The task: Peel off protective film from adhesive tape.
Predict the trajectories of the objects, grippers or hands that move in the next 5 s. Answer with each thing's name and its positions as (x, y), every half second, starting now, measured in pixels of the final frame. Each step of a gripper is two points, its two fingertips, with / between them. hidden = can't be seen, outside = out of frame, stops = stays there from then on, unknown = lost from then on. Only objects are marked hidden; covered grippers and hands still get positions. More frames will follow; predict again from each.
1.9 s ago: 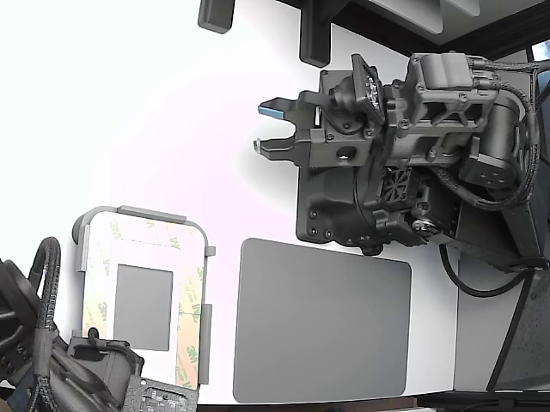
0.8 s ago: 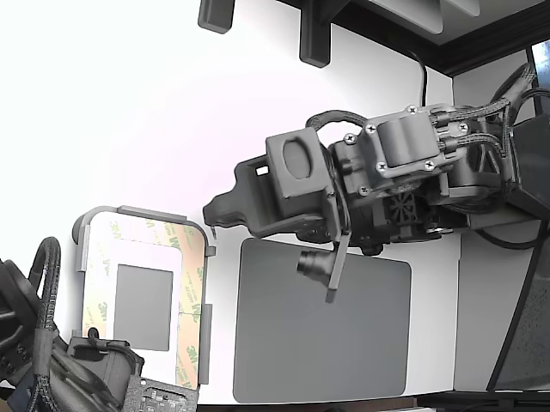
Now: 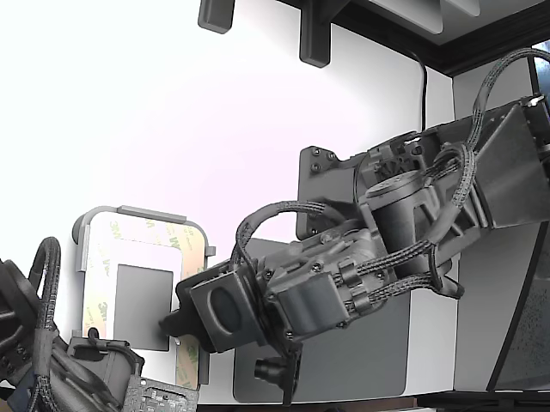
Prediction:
right gripper: (169, 330)/(160, 324) (166, 347)/(158, 342) (161, 357)/(154, 353) (159, 364)/(153, 361) (160, 368)/(154, 364) (159, 369)/(153, 365) (161, 370)/(155, 367) (162, 371)/(156, 367) (162, 371)/(156, 368) stops

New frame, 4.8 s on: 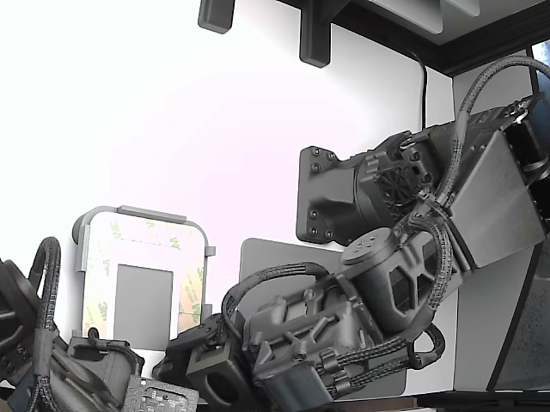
right gripper: (159, 375)/(153, 372) (161, 374)/(155, 371) (164, 374)/(158, 370) (165, 373)/(159, 370) (165, 374)/(159, 370) (163, 375)/(157, 371) (161, 375)/(155, 372) (161, 376)/(155, 373) (164, 377)/(158, 374) (167, 376)/(161, 373) (170, 375)/(164, 371)

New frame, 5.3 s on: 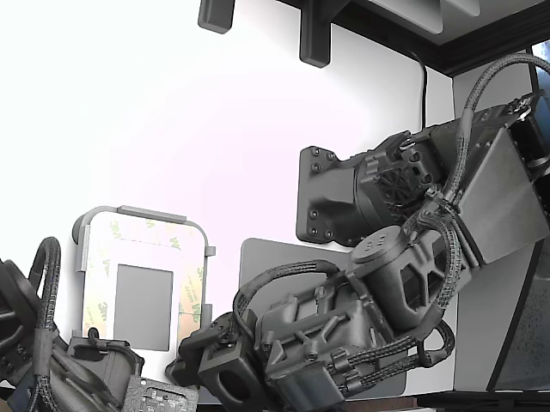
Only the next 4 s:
right gripper: (172, 374)/(166, 371) (174, 373)/(168, 369) (171, 370)/(165, 367) (171, 364)/(164, 361) (170, 359)/(164, 355) (180, 352)/(174, 347) (247, 274)/(237, 287) (254, 175)/(260, 131) (259, 116)/(254, 140)

